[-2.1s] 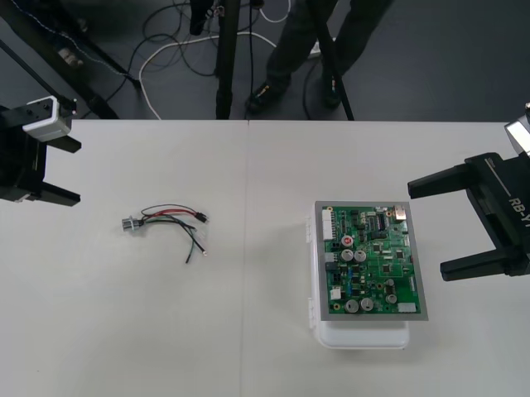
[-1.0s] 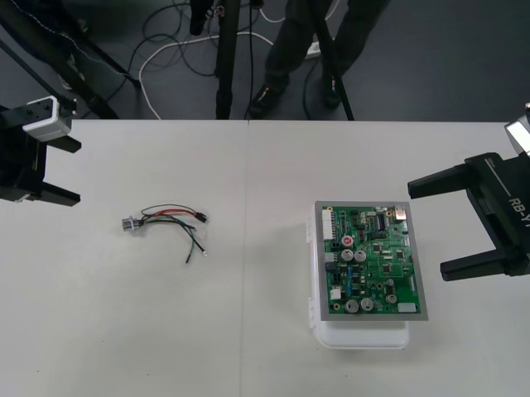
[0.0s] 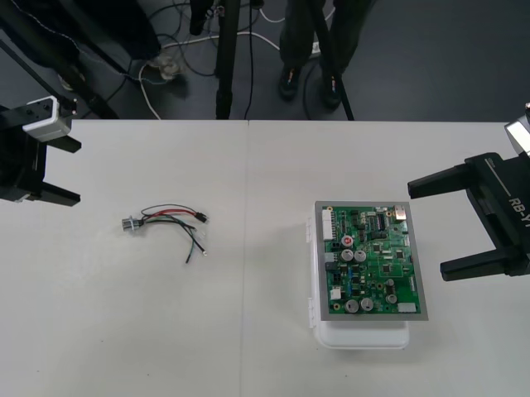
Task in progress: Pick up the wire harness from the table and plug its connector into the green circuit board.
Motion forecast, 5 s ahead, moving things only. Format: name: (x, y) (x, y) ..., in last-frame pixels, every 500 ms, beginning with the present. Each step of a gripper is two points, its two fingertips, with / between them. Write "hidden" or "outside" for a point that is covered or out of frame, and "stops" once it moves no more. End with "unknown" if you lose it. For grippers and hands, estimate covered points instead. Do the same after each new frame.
robot's left gripper: (72, 200)/(74, 154) (72, 200)/(74, 154) (72, 200)/(74, 154) (72, 200)/(74, 154) (78, 213)/(81, 168) (76, 213)/(79, 166) (94, 249)/(107, 203) (103, 252)/(121, 210) (116, 253)/(118, 213) (128, 246)/(126, 208) (130, 247)/(129, 210)

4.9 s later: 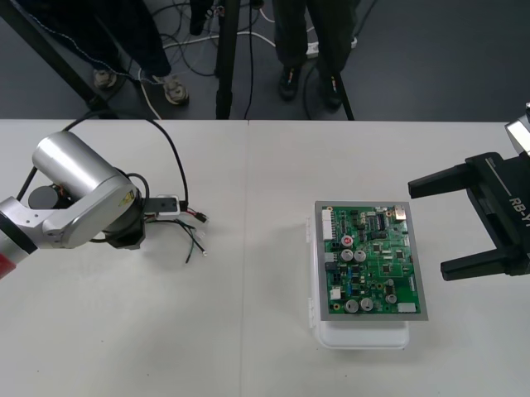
multicolored wire harness: (168, 226) (168, 226) (171, 225) (174, 224) (177, 222) (205, 191) (234, 160) (297, 140) (332, 135) (344, 134) (333, 130)
robot's left gripper: (130, 247)/(128, 210) (127, 245)/(126, 210) (131, 248)/(129, 213) (134, 238)/(133, 223) (142, 238)/(141, 224) (167, 213)/(164, 198) (194, 190)/(189, 174) (258, 187)/(252, 169) (286, 194)/(282, 173) (301, 179)/(298, 155) (284, 158)/(281, 136)
robot's right gripper: (439, 263)/(410, 192) (439, 263)/(410, 192) (439, 263)/(410, 192) (439, 263)/(410, 192) (439, 263)/(410, 192) (439, 263)/(410, 192) (439, 263)/(410, 192) (440, 266)/(412, 198) (446, 253)/(419, 185) (462, 258)/(427, 188) (463, 231)/(433, 170)

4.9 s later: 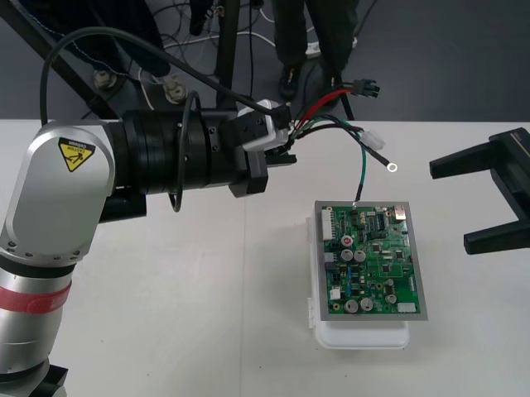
multicolored wire harness: (335, 131) (325, 127) (330, 127) stops
robot's left gripper: (289, 163)/(285, 140) (274, 147)/(270, 126) (279, 147)/(275, 125) (279, 146)/(275, 125) (280, 147)/(276, 125) (280, 147)/(276, 125) (282, 147)/(277, 125) (281, 147)/(277, 125) stops
robot's right gripper: (462, 237)/(431, 172) (455, 175)/(433, 144) (442, 108)/(438, 102) (404, 74)/(409, 77) (384, 91)/(391, 91) (360, 93)/(370, 94) (356, 87)/(367, 88) (358, 87)/(368, 88) (362, 87)/(366, 88) (359, 89)/(364, 88) (358, 89)/(361, 88)

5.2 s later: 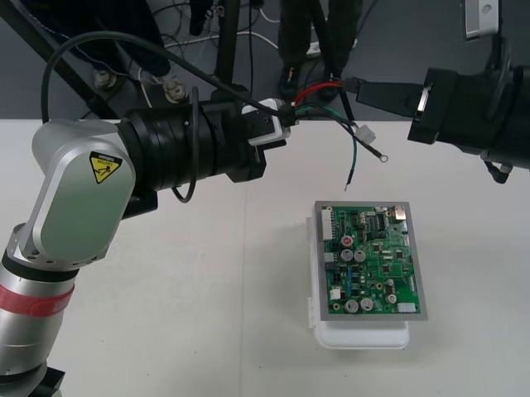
multicolored wire harness: (330, 124) (332, 123) (343, 119) (335, 127) (319, 147) (308, 165) (300, 180) (310, 181) (307, 180) stops
robot's left gripper: (278, 145)/(274, 123) (279, 144)/(274, 122) (284, 164)/(272, 102) (278, 155)/(261, 92) (242, 129)/(218, 77) (221, 104)/(226, 84) (225, 93)/(248, 81) (233, 116)/(261, 70) (270, 201)/(290, 120) (306, 218)/(317, 123) (307, 213)/(317, 114)
robot's right gripper: (358, 89)/(359, 88) (358, 87)/(359, 87) (358, 88)/(359, 87) (355, 98)/(356, 97) (351, 109)/(352, 107) (340, 113)/(340, 109) (326, 149)/(326, 142) (338, 159)/(337, 151) (335, 158)/(334, 150) (332, 156)/(331, 147) (332, 155)/(331, 147)

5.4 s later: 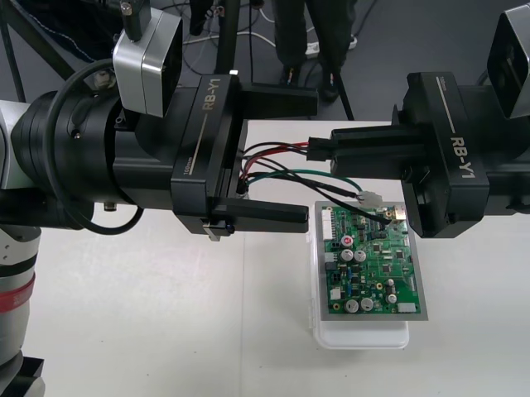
multicolored wire harness: (304, 179) (304, 179) (306, 182) (306, 181) (306, 182) (304, 184) (294, 189) (271, 206) (264, 225) (261, 245) (258, 265)
robot's left gripper: (302, 221)/(313, 117) (304, 197)/(311, 134) (307, 163)/(307, 153) (306, 163)/(307, 154) (306, 162)/(307, 153) (308, 162)/(309, 153) (291, 172)/(292, 163) (265, 188)/(266, 181) (257, 221)/(257, 214) (253, 248)/(253, 242) (249, 262)/(248, 257)
robot's right gripper: (332, 156)/(331, 147) (332, 156)/(331, 147) (331, 157)/(330, 148) (331, 157)/(330, 148) (331, 159)/(330, 146) (337, 207)/(326, 105) (348, 218)/(336, 126) (429, 285)/(409, 206) (468, 278)/(459, 210) (477, 265)/(473, 201) (483, 259)/(482, 196)

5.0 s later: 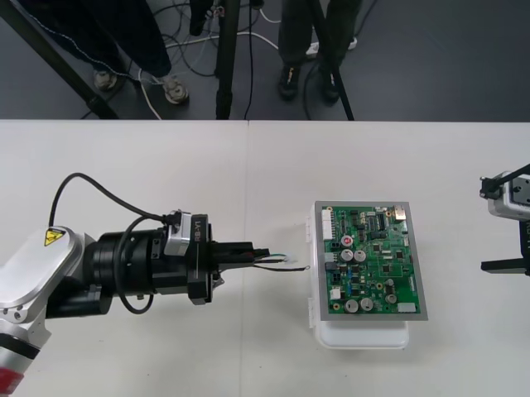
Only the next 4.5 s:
multicolored wire harness: (258, 265) (259, 264) (261, 262) (268, 263) (276, 264) (279, 264) (282, 265) (285, 266) (288, 267) (291, 269)
robot's left gripper: (249, 262)/(248, 257) (251, 255)/(250, 250) (254, 261)/(254, 256) (265, 262)/(265, 257) (275, 269)/(275, 264) (290, 271)/(291, 265) (293, 267)/(294, 262) (296, 270)/(296, 265) (301, 276)/(302, 271) (307, 275)/(307, 270)
robot's right gripper: (483, 259)/(482, 196) (483, 261)/(478, 197) (482, 265)/(473, 199) (482, 265)/(471, 199) (480, 267)/(469, 201) (479, 267)/(468, 201) (473, 272)/(461, 205) stops

